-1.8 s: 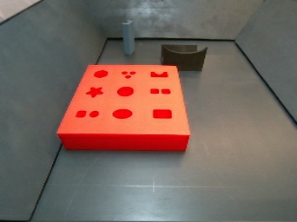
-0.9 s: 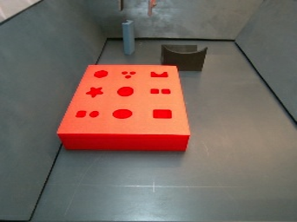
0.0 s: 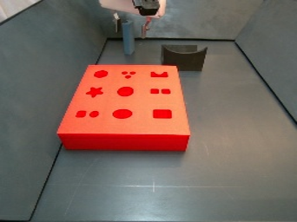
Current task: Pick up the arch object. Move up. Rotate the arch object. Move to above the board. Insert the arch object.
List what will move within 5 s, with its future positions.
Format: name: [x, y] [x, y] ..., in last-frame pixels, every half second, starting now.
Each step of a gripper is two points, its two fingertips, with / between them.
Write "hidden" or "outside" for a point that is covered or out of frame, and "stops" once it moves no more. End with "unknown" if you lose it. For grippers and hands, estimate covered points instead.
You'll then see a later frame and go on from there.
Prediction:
blue arch block: [129, 37] [130, 37] [131, 36] [133, 32] [130, 19] [128, 7] [126, 0] stops
gripper: [143, 37]/[121, 32] [138, 35]/[128, 33] [138, 35]/[128, 33] [141, 29]/[131, 28] [140, 16]/[129, 15] outside outside outside outside outside outside

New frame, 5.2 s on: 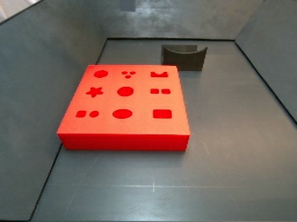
blue arch block: [127, 0] [128, 14] [129, 30] [129, 46] [129, 49] stops
gripper: outside [129, 8]/[130, 4] [131, 31]/[131, 27] [131, 49]/[132, 44] [132, 50]/[133, 39] [130, 28]/[132, 18] [135, 29]/[127, 20] [140, 29]/[122, 21] [143, 27]/[119, 22] [145, 26]/[116, 24] [145, 27]/[115, 27]

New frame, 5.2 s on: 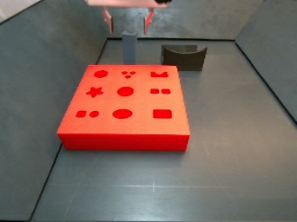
blue arch block: [130, 49] [130, 49] [130, 43] [131, 22] [131, 4] hidden hidden hidden hidden [153, 6] [162, 25]
gripper: [145, 34]/[115, 33] [144, 50]/[117, 50] [138, 43]/[125, 43] [139, 24]/[125, 23] outside outside outside outside outside outside [176, 24]/[157, 23]

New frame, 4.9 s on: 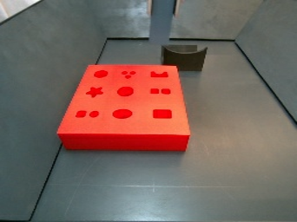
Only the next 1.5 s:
blue arch block: [161, 19] [167, 46] [159, 56] [163, 61]
gripper: [175, 18]/[155, 17] [177, 48]/[160, 48] [168, 57]/[152, 56] [171, 68]/[156, 67]

